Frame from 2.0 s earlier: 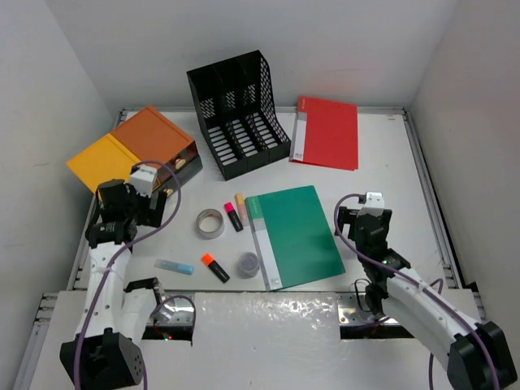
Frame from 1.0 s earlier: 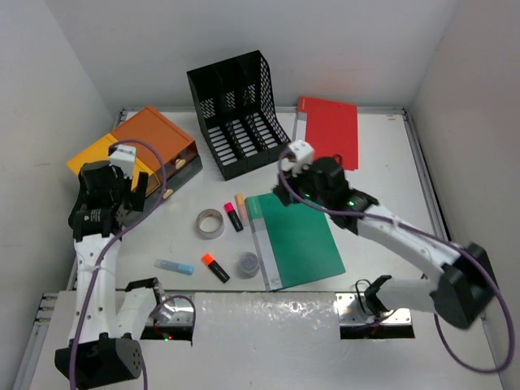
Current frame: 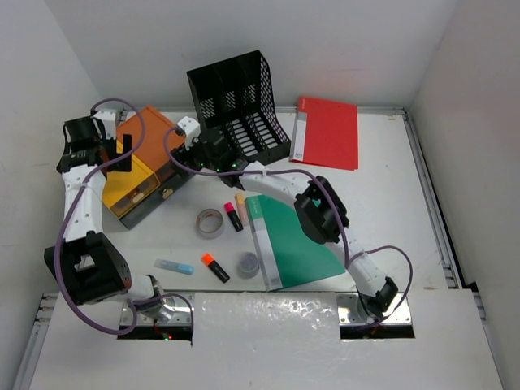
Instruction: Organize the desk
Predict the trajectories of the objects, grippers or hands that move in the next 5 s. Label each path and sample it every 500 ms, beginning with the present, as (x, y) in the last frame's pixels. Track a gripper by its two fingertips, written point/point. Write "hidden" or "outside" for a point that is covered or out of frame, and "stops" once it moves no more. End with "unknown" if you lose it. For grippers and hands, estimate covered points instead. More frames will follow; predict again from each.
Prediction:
small clear drawer: (171, 158) (171, 158) (174, 160) (192, 172) (197, 175) stops
robot's left gripper: (90, 161)/(125, 163) (91, 162)/(125, 164) (93, 166)/(126, 170) (92, 168)/(126, 171) (93, 168)/(126, 171) (95, 173)/(128, 177) (97, 183)/(132, 186) (100, 190)/(135, 193) (101, 192)/(135, 195) (101, 192)/(135, 195) (103, 198)/(137, 201)
robot's right gripper: (172, 166)/(186, 152) (174, 166)/(185, 157) (178, 167)/(186, 161) (203, 188)/(210, 181) (203, 201)/(221, 179) (238, 267)/(246, 238) (249, 279)/(256, 256) (248, 280)/(254, 258) (245, 277)/(249, 260) (191, 203)/(199, 183) (189, 170)/(198, 155)

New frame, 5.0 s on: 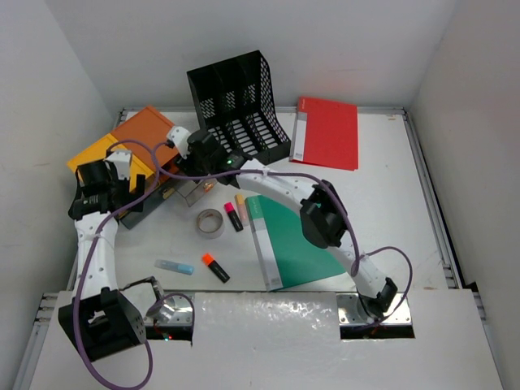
small clear drawer: (197, 175) (197, 175) (197, 175) (197, 175) (194, 174) (182, 164) (171, 157) stops
round clear tub of paper clips: hidden hidden (188, 169) (188, 169) (187, 168) (179, 163) hidden hidden hidden hidden hidden
robot's left gripper: (103, 198)/(137, 201) (104, 198)/(138, 201) (102, 198)/(136, 201) (102, 198)/(136, 201) (100, 197)/(135, 199) (100, 198)/(134, 200) (101, 197)/(135, 200) (121, 186)/(144, 197) (132, 200)/(147, 213) (134, 195)/(146, 205) (134, 195)/(143, 202)
robot's right gripper: (189, 170)/(198, 156) (187, 173)/(196, 160) (182, 178)/(198, 157) (207, 159)/(207, 158) (216, 187)/(216, 187) (187, 170)/(187, 170) (187, 164)/(188, 163) (210, 176)/(216, 172) (228, 201)/(234, 196) stops

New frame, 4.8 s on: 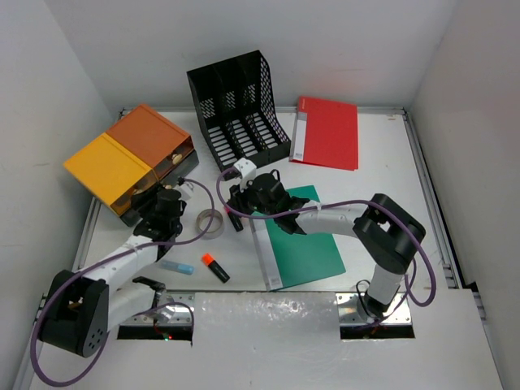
robot's left gripper: (134, 196)/(144, 204) (136, 196)/(142, 201) (133, 194)/(142, 202) (130, 170)/(152, 181) (132, 191)/(148, 205) (132, 189)/(143, 200) (131, 190)/(140, 200) (135, 195)/(141, 204) (137, 188)/(143, 194) (137, 182)/(144, 187) (138, 186)/(145, 192)

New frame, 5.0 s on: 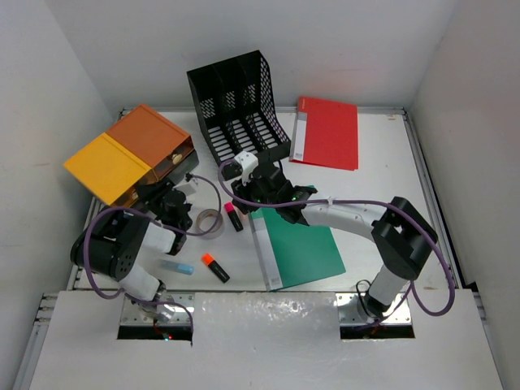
clear drawer of the yellow compartment: (131, 189) (132, 191) (137, 194) (152, 201) (160, 205) (165, 204) (175, 203) (176, 202) (173, 202) stops
robot's left gripper: (137, 186)/(144, 192) (133, 188)/(137, 192) (139, 190)/(143, 194) (162, 201)/(166, 205) (174, 207)/(176, 210) (183, 207)/(190, 218) (205, 210)/(212, 223) (202, 207)/(211, 222) (197, 205)/(208, 222) (193, 203)/(210, 228) (188, 189)/(205, 212)
robot's right gripper: (233, 201)/(242, 194) (234, 202)/(242, 195) (235, 202)/(243, 195) (240, 207)/(248, 199) (244, 209)/(253, 201) (254, 211)/(265, 202) (267, 204)/(279, 196) stops

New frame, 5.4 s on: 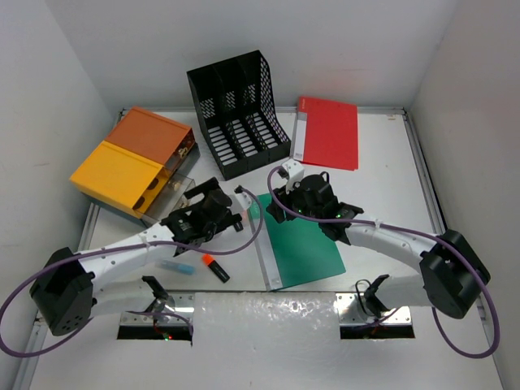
black highlighter with orange cap: (215, 268) (215, 268) hidden hidden hidden hidden hidden (160, 202) hidden (160, 202) (160, 202)
robot's left gripper: (199, 189)/(216, 213) (223, 220)/(226, 247) (217, 251)/(211, 277) (222, 257)/(221, 264) (231, 204)/(233, 212) (157, 182)/(164, 187) (156, 196)/(164, 202) (155, 181)/(167, 195) (195, 238)/(194, 255) (180, 250)/(177, 268) (180, 254)/(177, 269)
robot's right gripper: (267, 208)/(279, 200) (268, 210)/(281, 202) (268, 211)/(281, 202) (268, 211)/(281, 203) (276, 206)/(290, 199) (280, 207)/(294, 199) (281, 210)/(296, 202) (279, 212)/(294, 203) (278, 215)/(293, 206) stops

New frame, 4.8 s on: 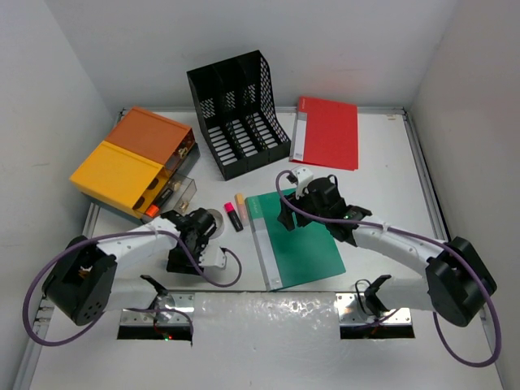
pale orange highlighter: (242, 209) (242, 209) (242, 209) (242, 209) (242, 209) (242, 209) (242, 209) (243, 207) (233, 171) hidden hidden
robot's left gripper: (180, 253)/(176, 271) (178, 257)/(177, 263) (214, 225)/(214, 231) (156, 160)/(162, 165) (156, 189)/(166, 200) (143, 167)/(167, 184) (128, 169)/(156, 184) (127, 172)/(156, 185) (122, 170)/(154, 180) (86, 167)/(124, 166) (86, 167)/(124, 166)
robot's right gripper: (279, 217)/(294, 208) (278, 217)/(294, 207) (280, 217)/(295, 207) (281, 215)/(297, 205) (280, 214)/(297, 203) (251, 191)/(260, 186) (233, 200)/(242, 196) (239, 199)/(241, 198) (226, 163)/(229, 161) (137, 162)/(138, 159) (149, 197)/(151, 193)

